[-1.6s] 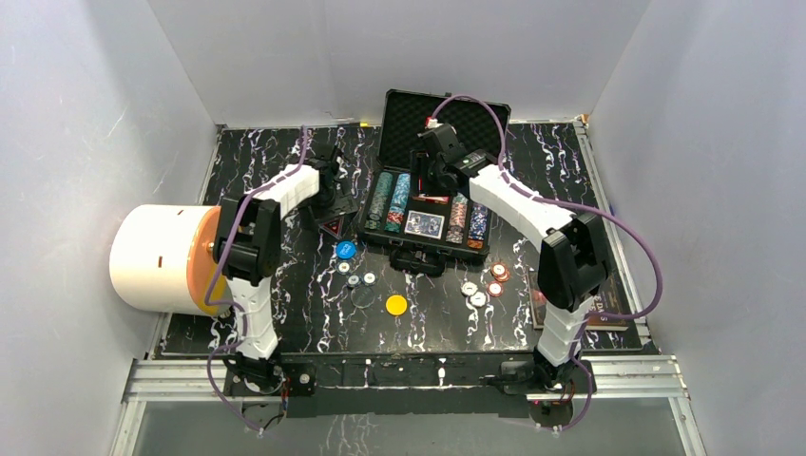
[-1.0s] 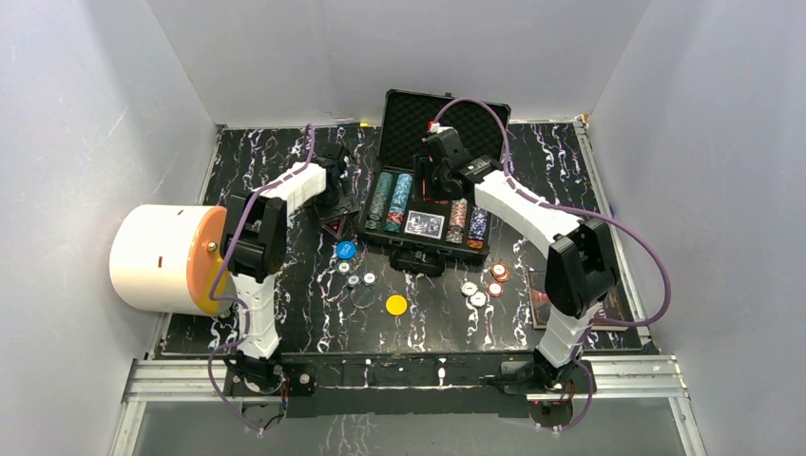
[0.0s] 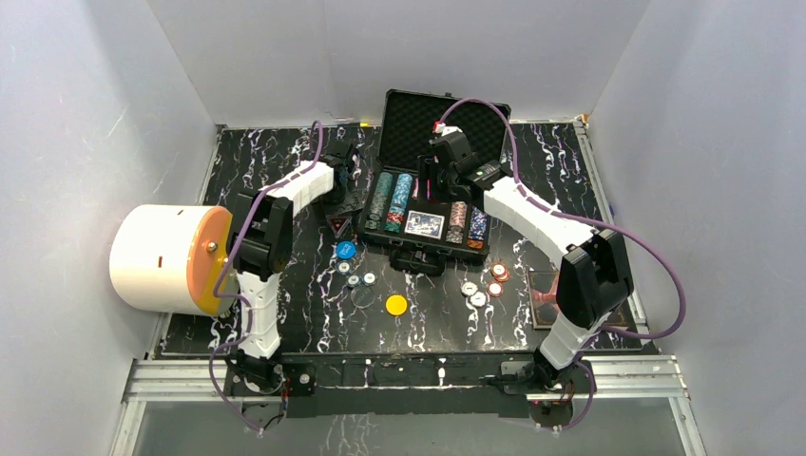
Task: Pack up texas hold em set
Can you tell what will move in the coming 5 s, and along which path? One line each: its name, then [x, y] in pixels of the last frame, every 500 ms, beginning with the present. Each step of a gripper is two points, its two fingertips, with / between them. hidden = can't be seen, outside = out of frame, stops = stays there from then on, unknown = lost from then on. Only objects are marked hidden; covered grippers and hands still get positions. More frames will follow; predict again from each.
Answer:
black and red triangular button: [339, 224] [356, 202] [373, 180] [407, 182] [431, 192] stops
left gripper: [330, 224]/[351, 215] [348, 203]/[368, 195] [366, 181]/[384, 174] [399, 182]/[418, 177] [423, 188]/[444, 186] [413, 194]/[438, 193] [387, 227]/[415, 227] [360, 259]/[391, 260] [350, 284]/[380, 286] [358, 300]/[383, 303] [359, 298]/[378, 301]
right gripper: [422, 198]/[440, 200] [442, 193]/[461, 200] [462, 187]/[483, 199] [482, 188]/[503, 204] [492, 191]/[514, 209] [490, 193]/[513, 210] stops

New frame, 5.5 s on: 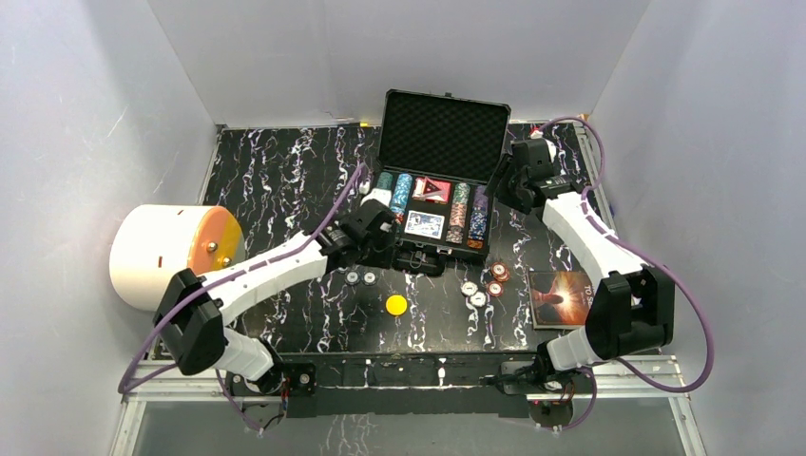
left gripper: [374, 262]/[390, 265] [390, 246]/[406, 247] [407, 229]/[422, 230] [421, 213]/[435, 213] [341, 226]/[363, 226] [333, 253]/[361, 255] [334, 255]/[361, 256] [335, 254]/[359, 255] [336, 253]/[358, 253] [335, 247]/[355, 247] [361, 223]/[379, 223]

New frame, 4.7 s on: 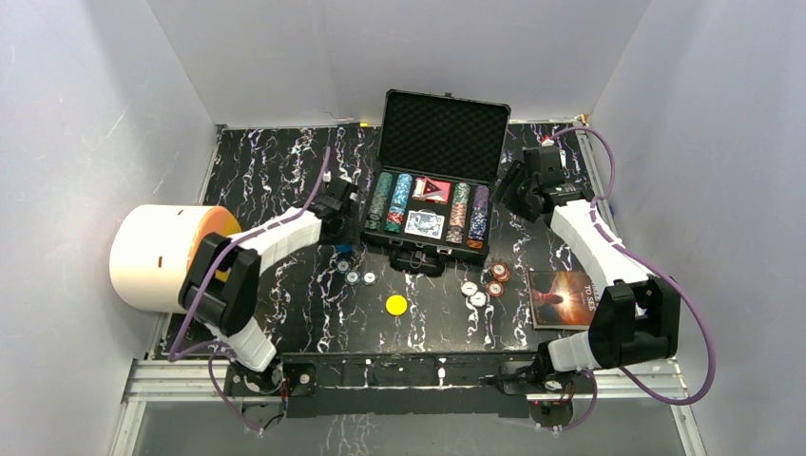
blue round button: [344, 247] hidden [422, 219] [422, 219] [422, 219] hidden [422, 219] [422, 219] hidden [422, 219] [422, 219]
yellow round button: [395, 305] [395, 305] [395, 305] [395, 305] [395, 305] [395, 305] [395, 305] [395, 305] hidden [428, 186] [431, 187]
left gripper: [335, 244]/[354, 244] [376, 211]/[392, 211] [413, 218]/[429, 219] [414, 218]/[433, 219] [410, 200]/[432, 202] [360, 140]/[348, 95] [356, 143]/[341, 95] [353, 146]/[338, 97] [345, 145]/[330, 95] stops
right gripper: [496, 199]/[520, 215] [496, 199]/[520, 215] [496, 199]/[520, 215] [496, 199]/[520, 215] [482, 200]/[504, 214] [389, 258]/[412, 285] [373, 294]/[399, 312] [369, 288]/[395, 302] [367, 252]/[390, 264] [403, 201]/[423, 206] [422, 186]/[441, 188]

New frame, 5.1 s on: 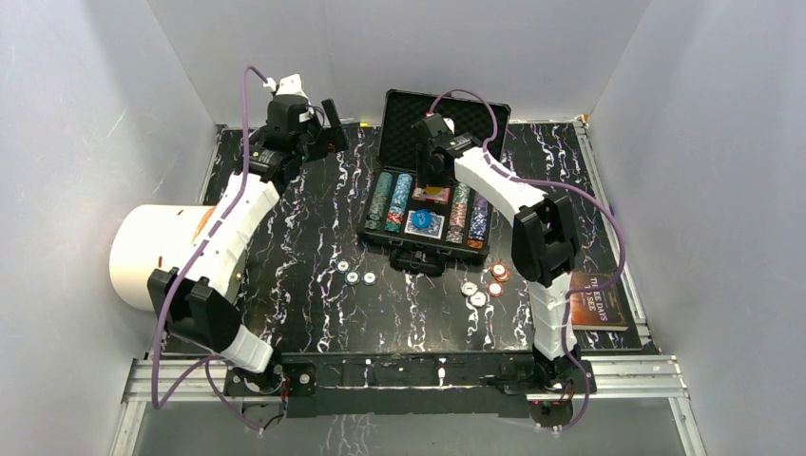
right gripper: [422, 186]/[442, 188] [419, 185]/[441, 186] [415, 178]/[444, 180] [484, 203]/[504, 211] [487, 251]/[511, 262] [464, 273]/[491, 278] [458, 285]/[484, 286] [460, 291]/[482, 290] [462, 293]/[483, 292] [465, 297]/[487, 295] [465, 298]/[488, 298]

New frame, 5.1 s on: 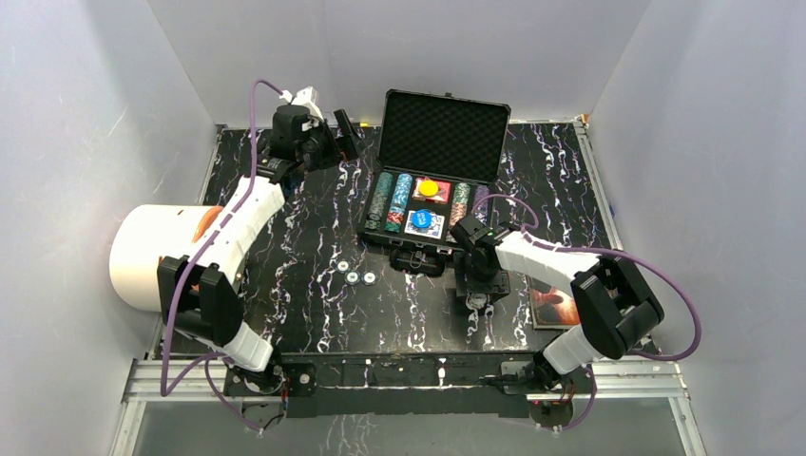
white poker chip: [475, 299] [475, 300] hidden hidden [462, 194] [460, 192] [458, 189] [454, 196] [448, 210] hidden hidden
white poker chip pair: [477, 300] [477, 300] hidden hidden [462, 194] [460, 192] [458, 189] [454, 196] [448, 210] hidden hidden
left gripper: [356, 157]/[340, 111] [356, 160]/[340, 113] [372, 173]/[367, 141] [390, 189]/[400, 174] [418, 209]/[432, 200] [438, 209]/[449, 199] [448, 201]/[455, 191] [448, 204]/[454, 196] [442, 223]/[450, 217] [441, 232]/[452, 228] [447, 237]/[457, 232]
right gripper: [465, 299]/[489, 299] [466, 301]/[487, 300] [472, 271]/[489, 272] [478, 236]/[492, 239] [464, 199]/[476, 206] [456, 187]/[466, 196] [454, 184]/[463, 195] [461, 180]/[476, 197] [482, 180]/[507, 210] [497, 193]/[521, 224] [501, 194]/[525, 223]

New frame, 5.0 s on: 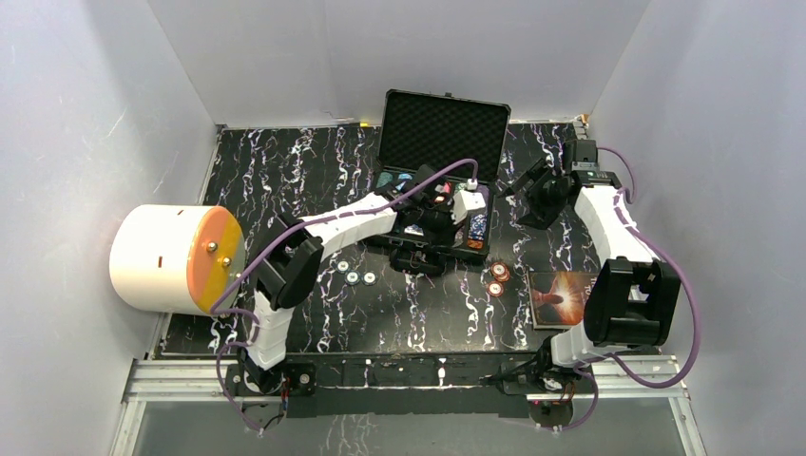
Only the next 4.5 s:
left gripper: [447, 237]/[457, 232] [447, 237]/[457, 232] [451, 239]/[460, 234] [443, 232]/[455, 222] [426, 214]/[441, 191] [410, 209]/[415, 179] [395, 204]/[388, 166] [387, 202]/[375, 160] stops
right gripper: [501, 194]/[525, 223] [501, 195]/[525, 224] [501, 195]/[525, 224] [505, 201]/[531, 229] [514, 217]/[543, 241] [505, 232]/[533, 255] [497, 248]/[524, 269] [493, 259]/[519, 277] [494, 267]/[518, 278] [495, 272]/[519, 282]

